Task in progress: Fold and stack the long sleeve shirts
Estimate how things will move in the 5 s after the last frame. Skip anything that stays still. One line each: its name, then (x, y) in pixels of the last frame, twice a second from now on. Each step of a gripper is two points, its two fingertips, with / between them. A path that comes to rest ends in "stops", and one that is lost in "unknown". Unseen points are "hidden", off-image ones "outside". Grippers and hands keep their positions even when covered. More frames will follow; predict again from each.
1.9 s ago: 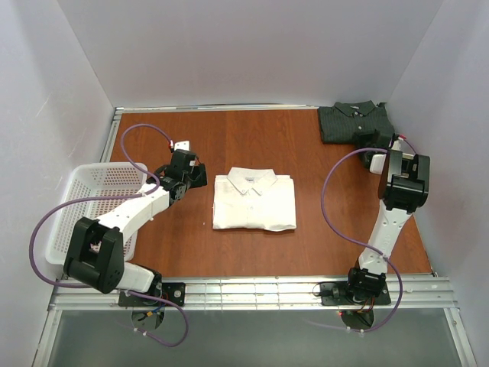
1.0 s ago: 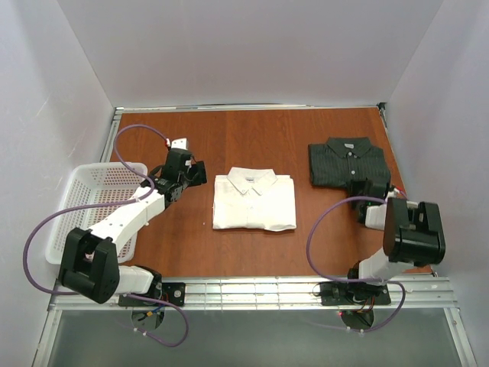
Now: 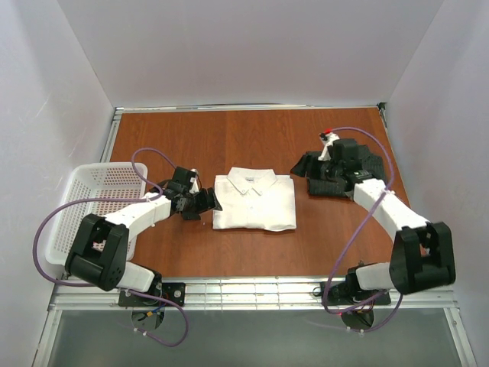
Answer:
white folded shirt: (254, 200) (254, 200) (254, 200) (254, 201) (254, 201) (254, 204) (273, 189) (301, 174) (328, 168) (349, 163) (349, 165)
left gripper: (222, 210)/(212, 189) (222, 215)/(210, 194) (224, 215)/(210, 194) (225, 214)/(211, 194) (227, 216)/(213, 197) (224, 223)/(215, 213) (241, 213)/(236, 208) (270, 199)/(266, 194) (296, 191)/(294, 187) (318, 185)/(316, 181) (317, 186)/(316, 182)
right gripper: (290, 172)/(305, 156) (283, 184)/(290, 166) (280, 182)/(285, 165) (280, 181)/(284, 166) (280, 182)/(283, 170) (282, 185)/(283, 178) (294, 167)/(292, 162) (317, 150)/(315, 145) (343, 144)/(341, 139) (363, 139)/(362, 134) (363, 141)/(362, 136)

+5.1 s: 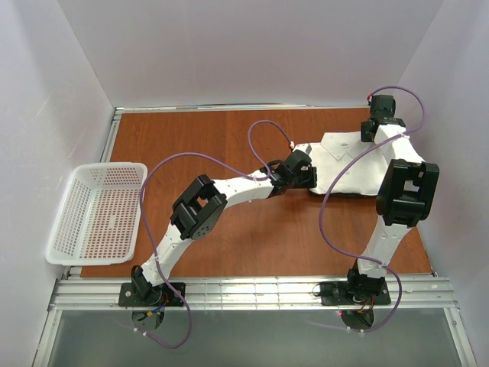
white folded shirt: (349, 165) (348, 167) (347, 169) (347, 170) (347, 170) (347, 170) (347, 170) (347, 170) (347, 170) (347, 160) (349, 140)
left gripper: (316, 187)/(316, 182) (315, 188)/(315, 184) (315, 190)/(313, 180) (294, 187)/(287, 169) (242, 172)/(230, 155) (218, 172)/(206, 155) (215, 176)/(204, 160) stops
right gripper: (363, 141)/(362, 137) (361, 145)/(360, 140) (359, 142)/(360, 132) (359, 145)/(363, 135) (356, 167)/(366, 176) (371, 173)/(382, 191) (378, 172)/(387, 193) (364, 176)/(371, 198) (350, 180)/(355, 202) (344, 173)/(347, 192) (347, 154)/(350, 167)

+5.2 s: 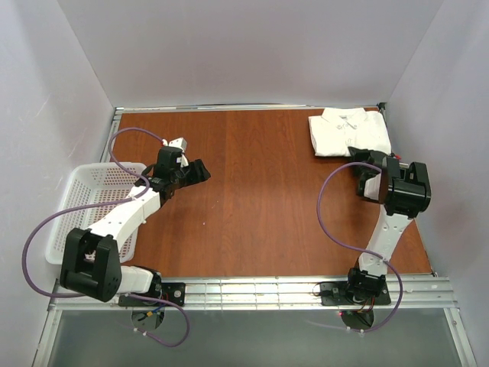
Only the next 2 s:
white folded shirt: (349, 133) (348, 123) stops
left gripper: (211, 177)/(200, 160) (211, 178)/(201, 161) (209, 175)/(197, 159) (152, 210)/(158, 184) (132, 250)/(135, 218)
right gripper: (348, 148)/(351, 158) (347, 132)/(349, 148) (356, 144)/(364, 165) (356, 176)/(359, 196) (368, 208)/(405, 210)

